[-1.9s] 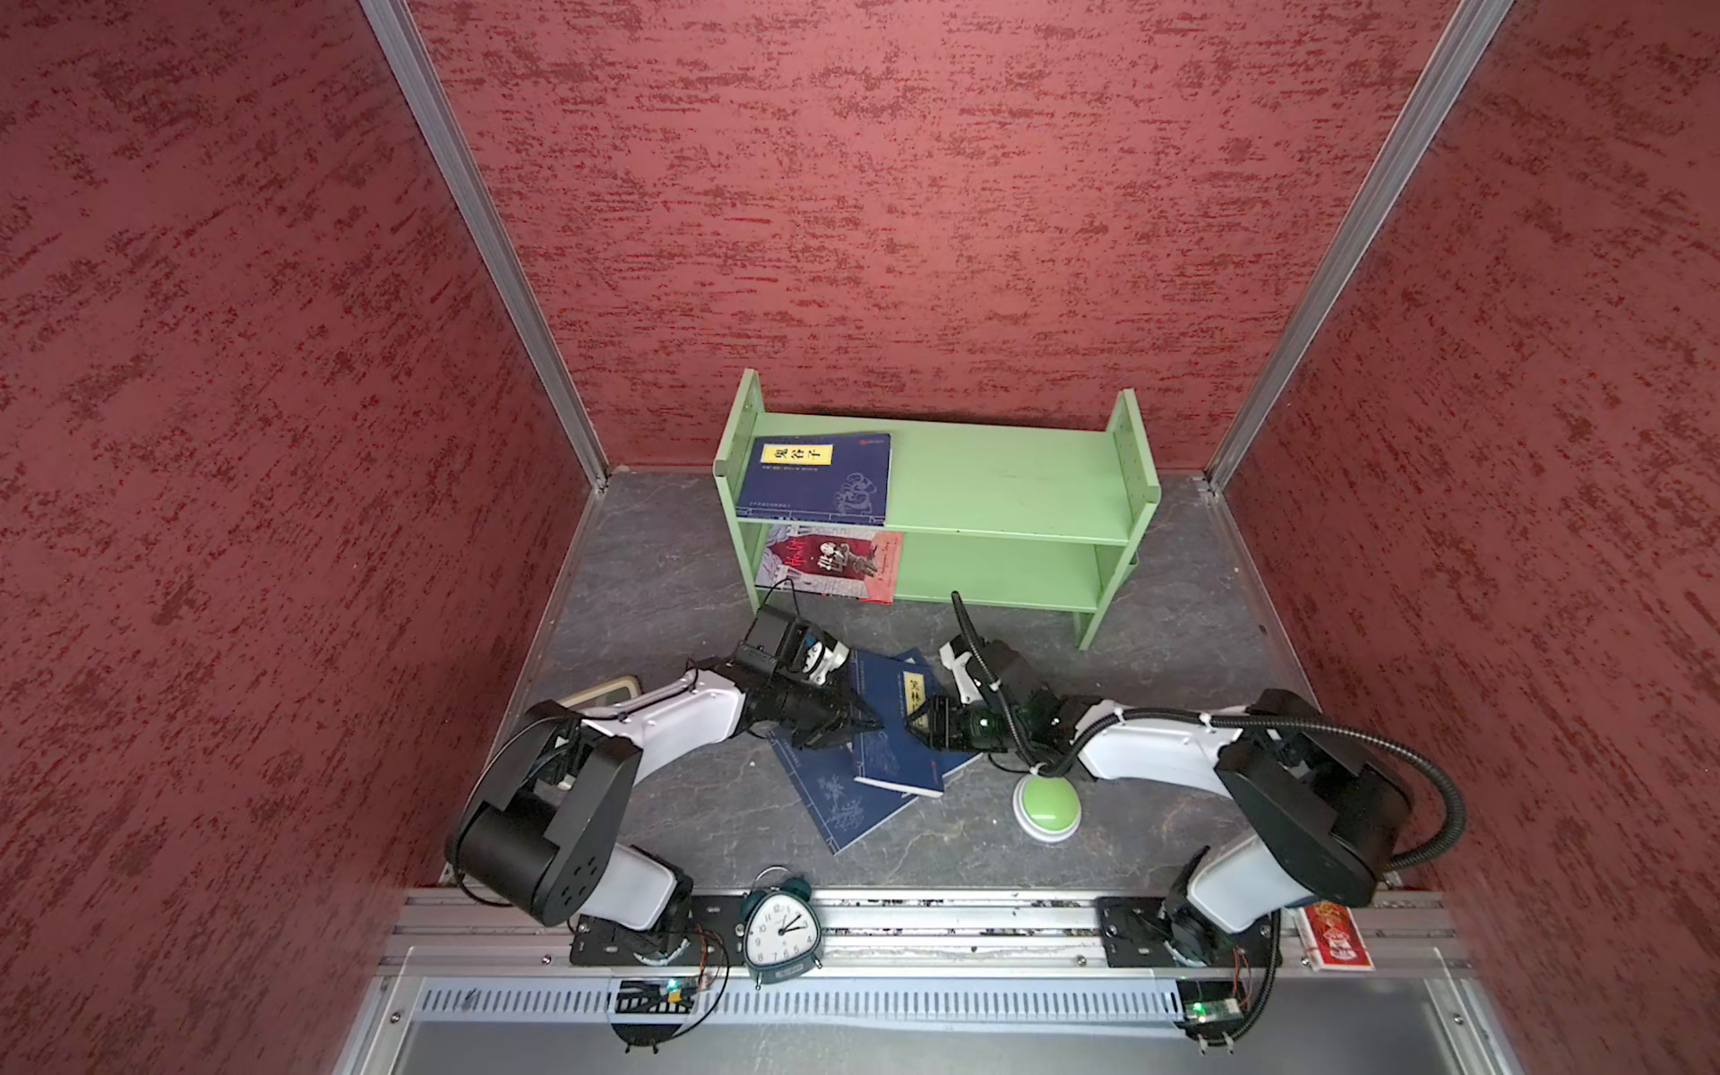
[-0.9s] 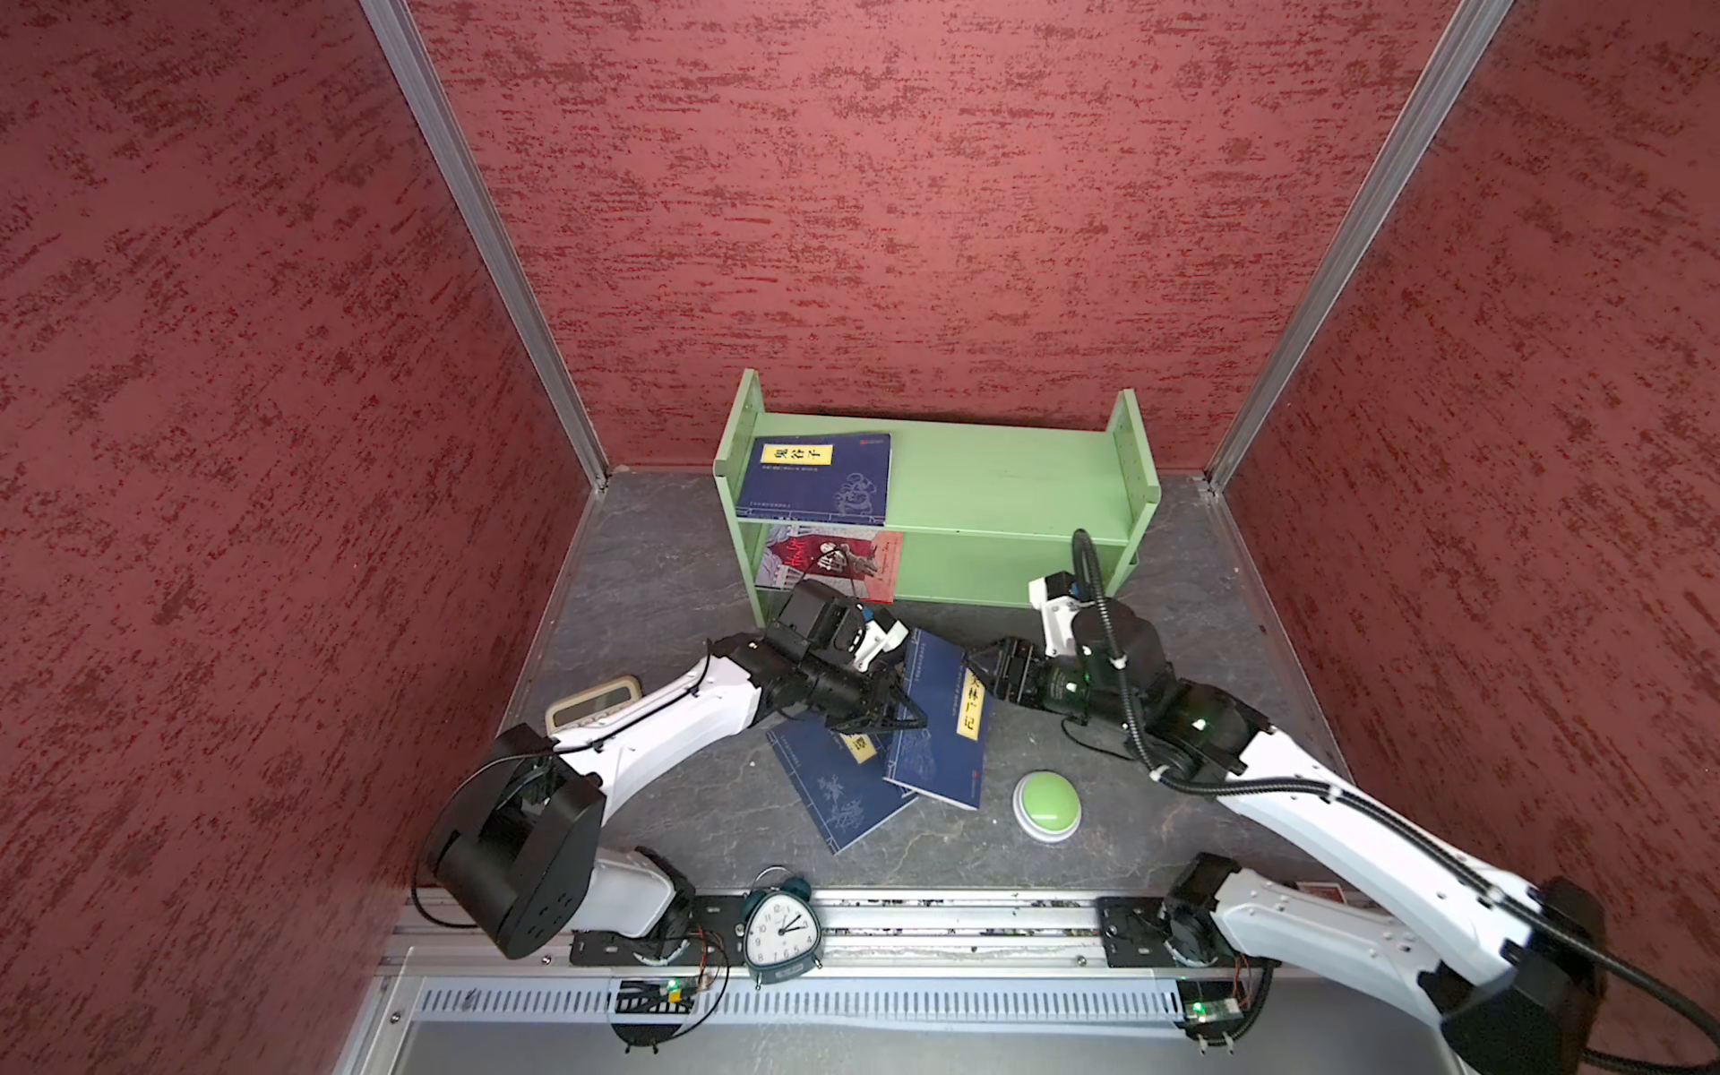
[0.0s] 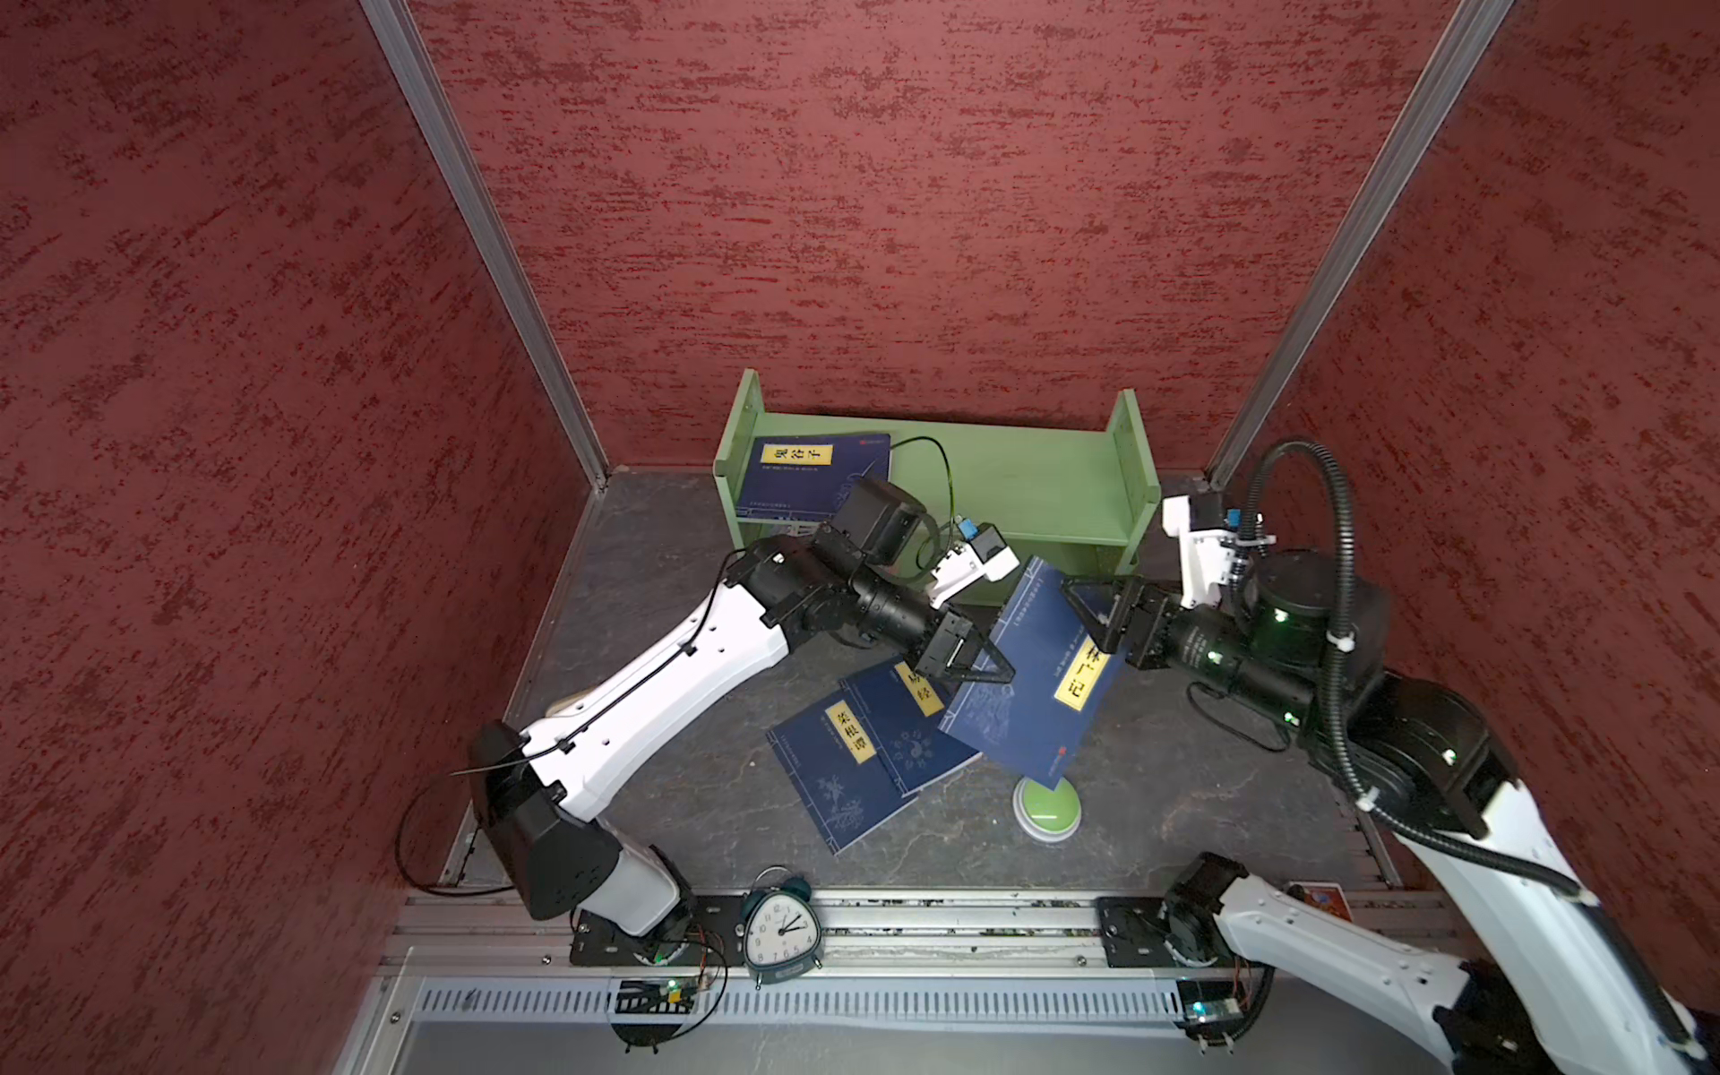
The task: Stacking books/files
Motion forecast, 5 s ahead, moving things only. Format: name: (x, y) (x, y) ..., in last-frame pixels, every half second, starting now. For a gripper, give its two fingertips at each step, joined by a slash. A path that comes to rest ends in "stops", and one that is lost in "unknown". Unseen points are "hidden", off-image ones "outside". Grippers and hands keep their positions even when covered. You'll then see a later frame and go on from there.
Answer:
blue book with four-character yellow label: (1035, 672) (973, 500) (898, 423) (863, 413) (867, 412) (876, 427) (877, 420) (881, 411) (877, 449) (862, 469) (847, 466)
robot's left gripper: (1006, 672)/(1009, 675) (947, 508)/(950, 509) (868, 423)/(871, 421) (843, 432)/(844, 427) (850, 428)/(851, 422) (857, 446)/(859, 441) (855, 458)/(860, 442) (796, 475)/(810, 440) (775, 462)/(791, 433) stops
robot's right gripper: (1059, 585)/(1096, 588) (1048, 564)/(1082, 563) (945, 547)/(964, 553) (906, 505)/(914, 518) (887, 475)/(892, 488) (878, 465)/(882, 475) (882, 469)/(882, 471) (894, 446)/(895, 448) (910, 479)/(913, 481) (894, 488)/(895, 490) (881, 478)/(884, 480)

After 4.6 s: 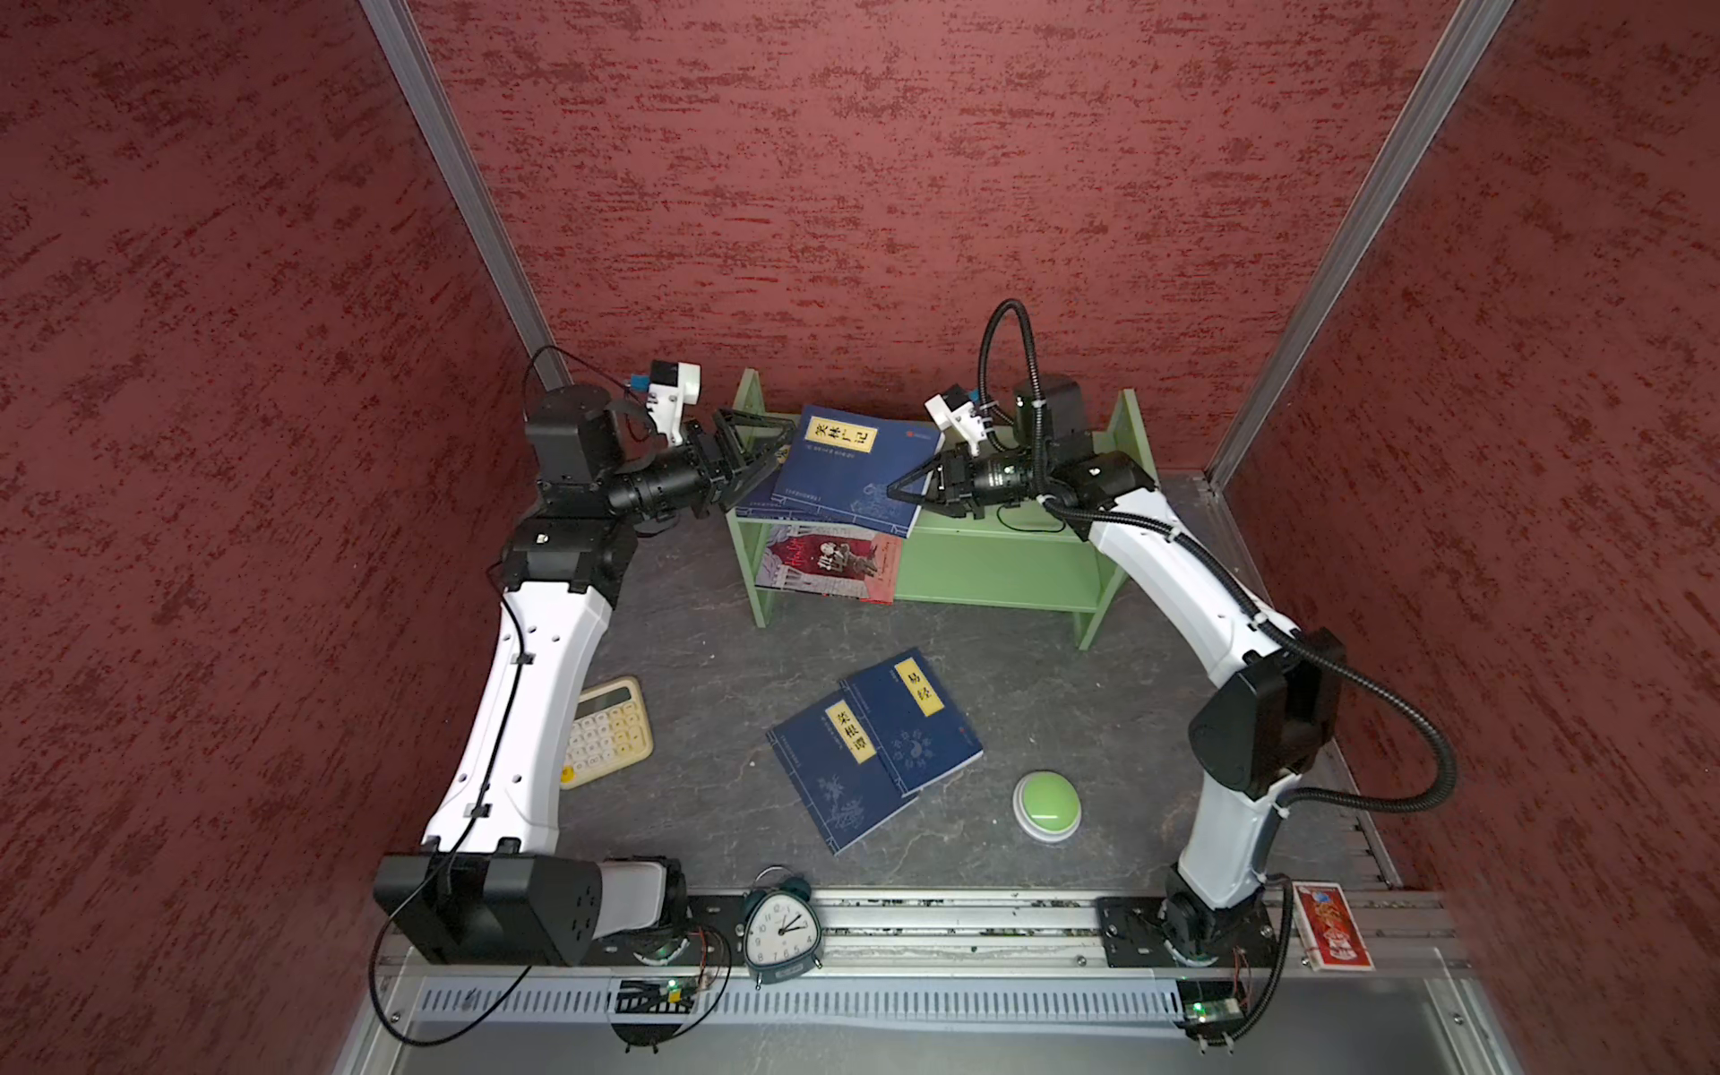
robot's left gripper: (775, 457)/(792, 428) (777, 454)/(793, 424) (780, 459)/(796, 428) (785, 464)/(800, 432) (785, 467)/(800, 435) (784, 467)/(799, 435) (783, 467)/(798, 434) (783, 467)/(797, 433) (780, 466)/(795, 432) (796, 455)/(815, 425) (805, 429)/(829, 404)
robot's right gripper: (892, 490)/(894, 491) (880, 476)/(883, 479) (875, 476)/(887, 486) (885, 461)/(906, 473) (898, 459)/(908, 465) (904, 458)/(911, 461) (903, 463)/(909, 466) (902, 470)/(907, 471) (922, 462)/(926, 464) (919, 465)/(932, 471) (926, 449)/(950, 458)

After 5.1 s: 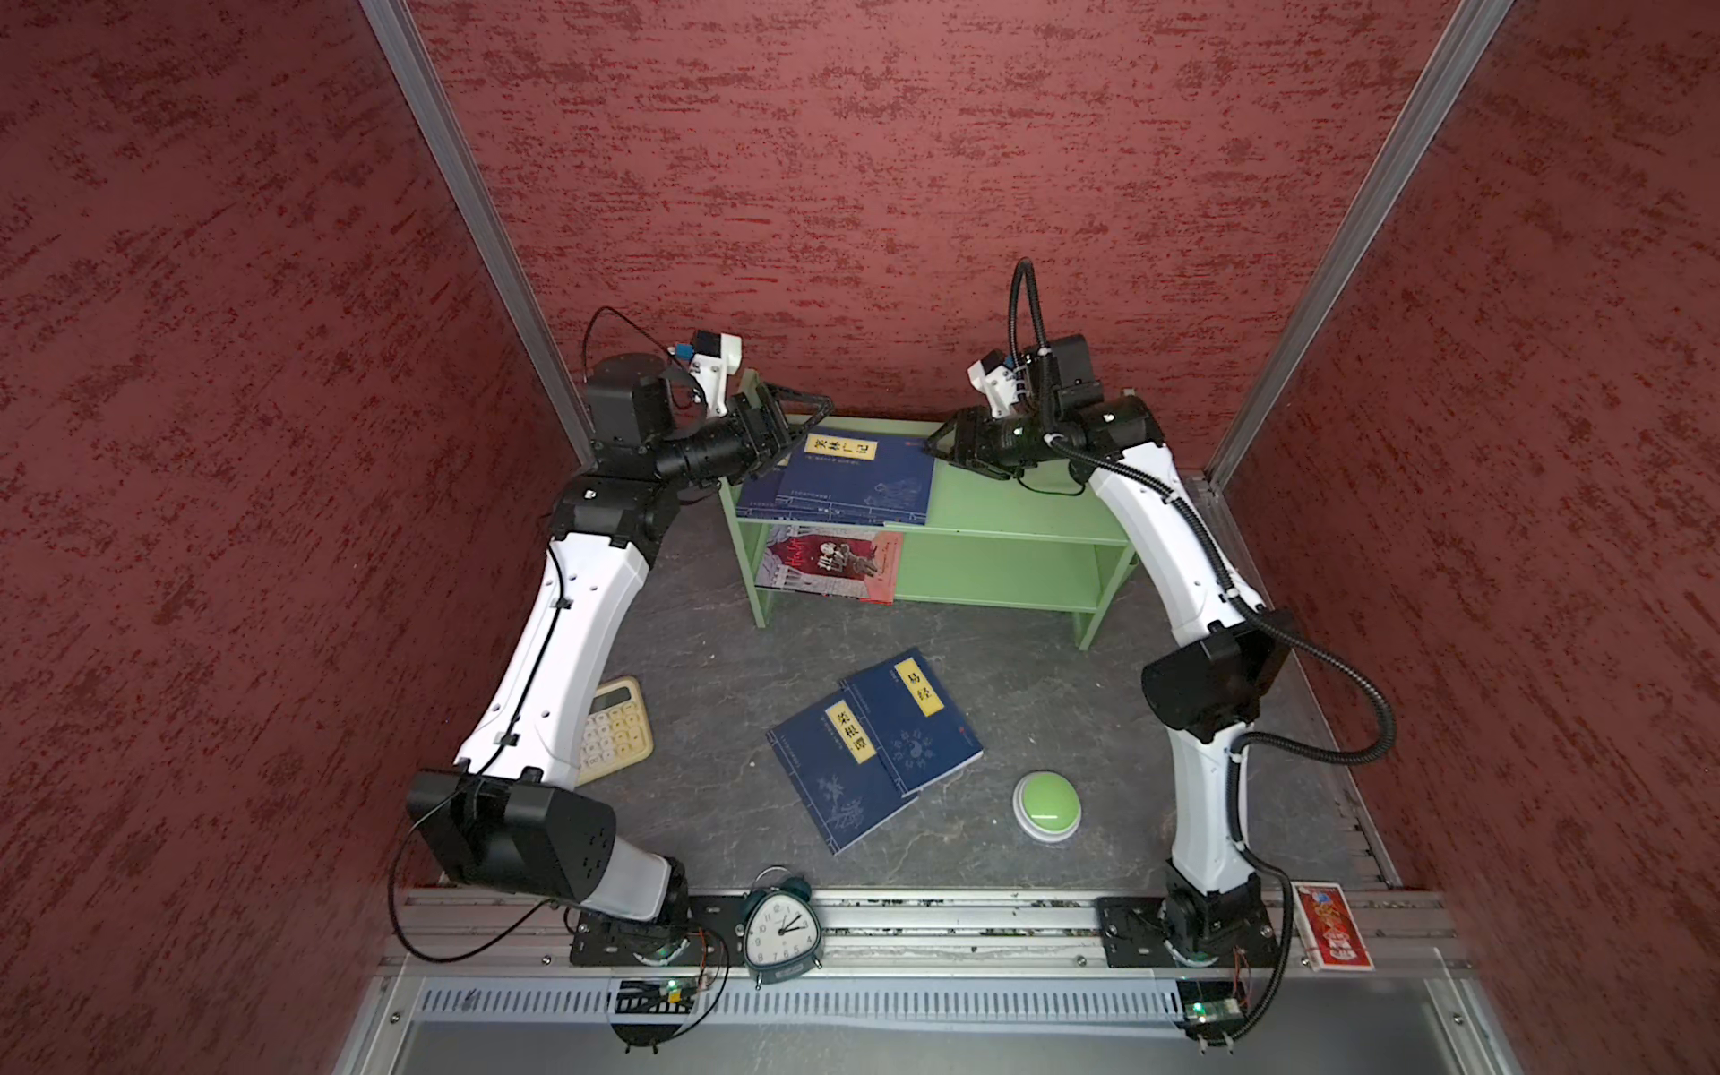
blue book with four-character yellow label: (857, 476) (849, 476) (841, 478) (841, 478) (841, 478) (836, 478) stops
robot's left gripper: (805, 429)/(830, 404) (795, 427)/(816, 399) (792, 429)/(813, 401) (786, 431)/(805, 402) (786, 431)/(804, 401) (785, 431)/(802, 402) (783, 431)/(800, 401) (776, 448)/(799, 426) (774, 497)/(803, 485) (794, 521)/(826, 505) (792, 517)/(824, 500)
robot's right gripper: (925, 447)/(949, 456) (912, 450)/(933, 458) (900, 453)/(922, 461) (911, 462)/(933, 469) (903, 471)/(924, 477) (897, 476)/(914, 481) (886, 477)/(900, 481) (880, 474)/(898, 479) (895, 474)/(912, 479) (890, 489)/(905, 494) (888, 488)/(898, 491)

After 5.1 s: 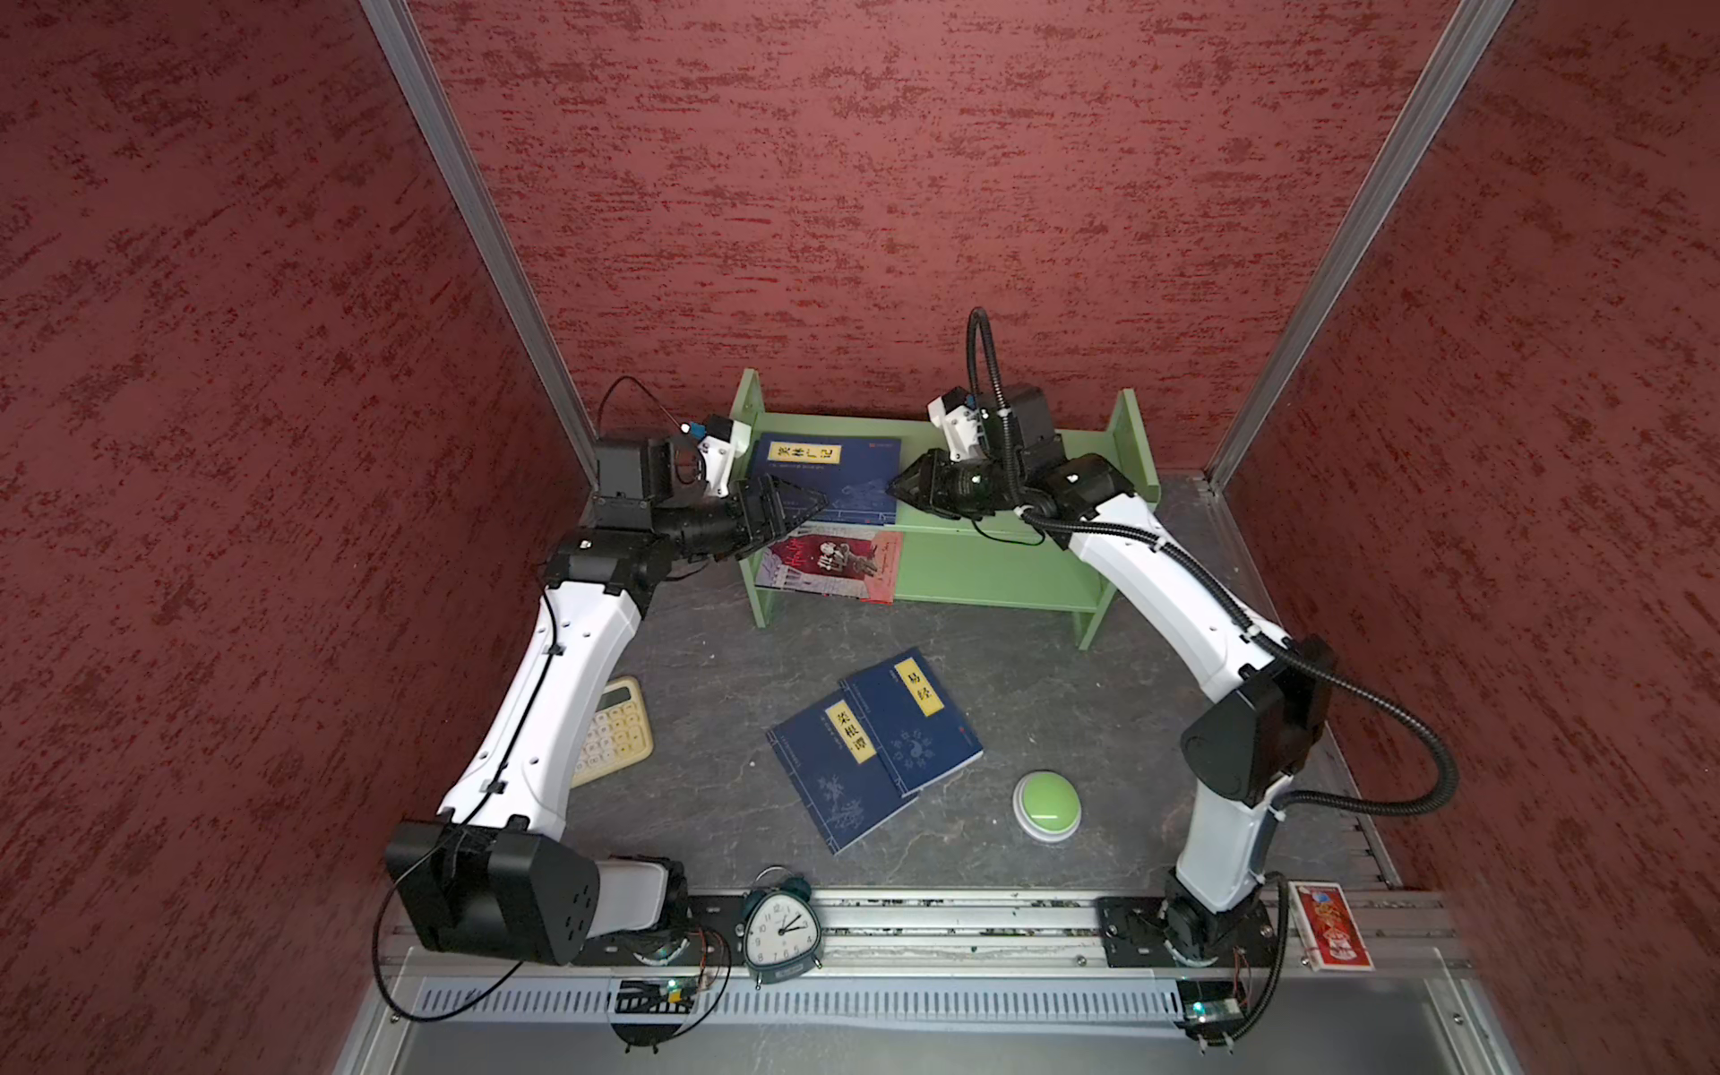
robot's left gripper: (793, 518)/(825, 500) (788, 523)/(819, 504) (783, 520)/(814, 501) (774, 517)/(806, 498) (767, 523)/(798, 504) (760, 520)/(792, 500) (758, 516)/(789, 496) (762, 525)/(789, 500) (827, 637)/(855, 619) (841, 710)/(885, 688) (842, 716)/(888, 695)
robot's right gripper: (888, 488)/(898, 491) (886, 488)/(895, 491) (882, 486)/(891, 489) (880, 481)/(889, 484) (880, 482)/(889, 485) (880, 482)/(889, 485) (880, 481)/(889, 485) (878, 473)/(897, 479) (978, 518)/(1001, 518) (964, 725)/(991, 727) (956, 728)/(987, 735)

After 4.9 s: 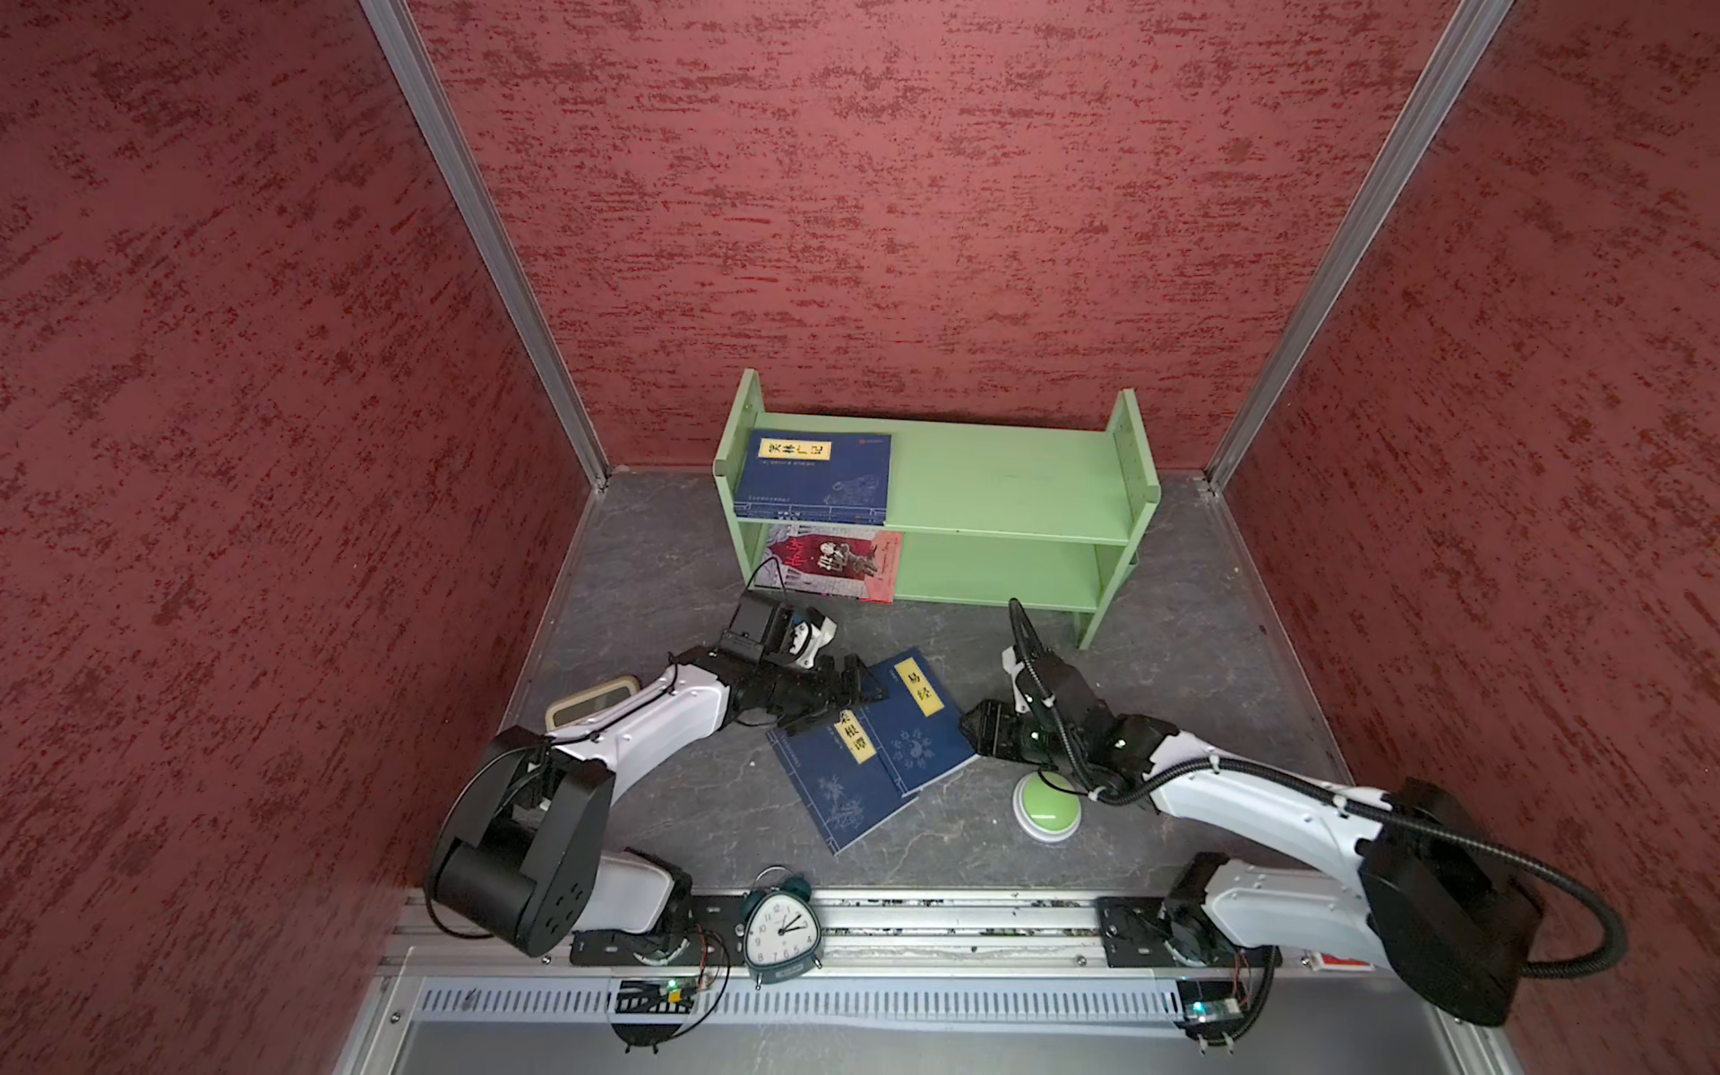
blue book with two-character yellow label: (911, 720) (910, 720) (909, 720) (901, 719) (890, 717) (890, 713) (894, 705) (923, 703) (953, 612) (907, 441) (847, 375)
robot's left gripper: (842, 716)/(887, 695) (837, 721)/(883, 700) (839, 728)/(885, 704) (851, 726)/(893, 700) (860, 731)/(893, 707) (867, 727)/(871, 725) (866, 712)/(870, 710) (897, 715)/(902, 714) (938, 647)/(943, 648) (868, 444)/(871, 442) (831, 409)/(833, 405)
robot's right gripper: (959, 726)/(989, 732) (946, 719)/(977, 726) (936, 713)/(967, 719) (914, 722)/(940, 728) (903, 729)/(928, 734) (902, 726)/(928, 732) (912, 701)/(938, 707) (959, 671)/(986, 674) (1033, 587)/(1058, 587) (979, 506)/(1005, 506) (912, 462)/(926, 473)

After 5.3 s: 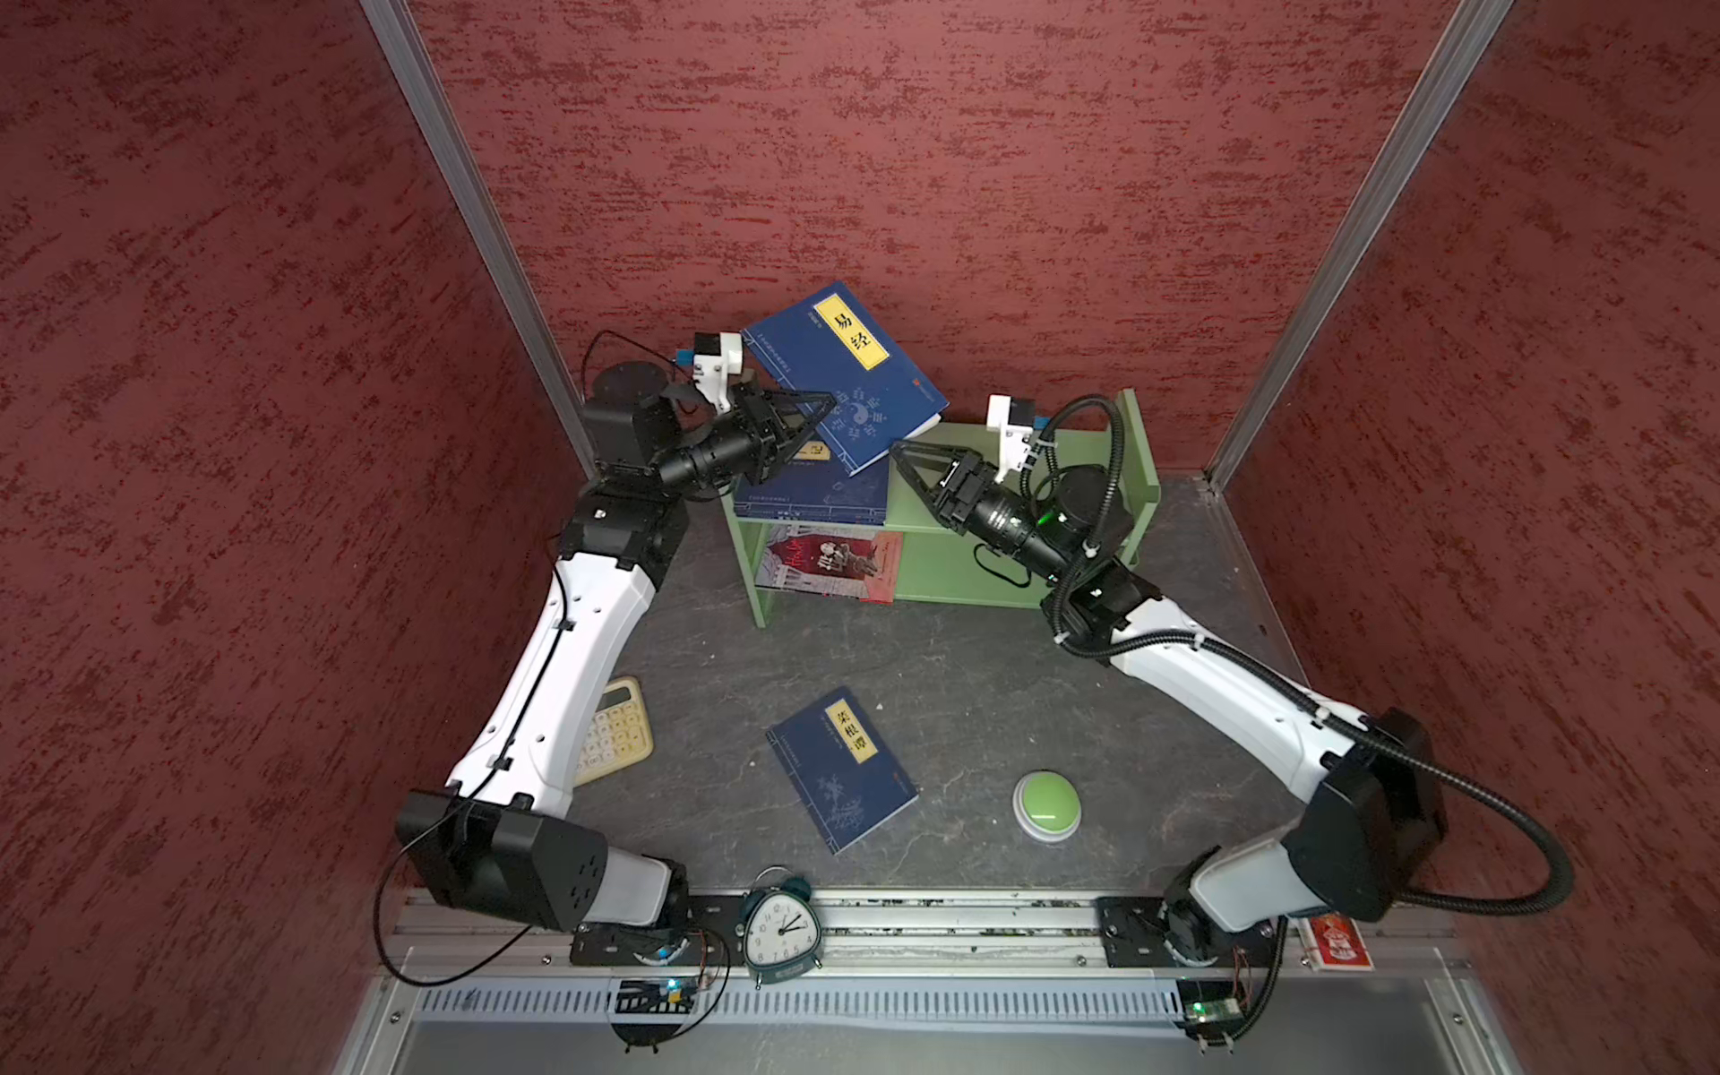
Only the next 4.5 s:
blue book with two-character yellow label: (844, 376) (841, 384) (844, 392) (844, 396) (844, 391) (869, 413) (859, 435) (848, 450) stops
robot's left gripper: (829, 405)/(830, 400) (827, 410)/(829, 405) (828, 417)/(829, 413) (825, 428)/(826, 423) (820, 468)/(828, 427) (774, 469)/(786, 427) stops
robot's right gripper: (893, 446)/(899, 461) (888, 425)/(887, 441) (880, 430)/(879, 445) (874, 427)/(874, 430) (882, 421)/(882, 423) (911, 437)/(912, 439) (906, 446)/(908, 448) (894, 460)/(895, 462) (889, 457)/(895, 464) (897, 445)/(911, 458)

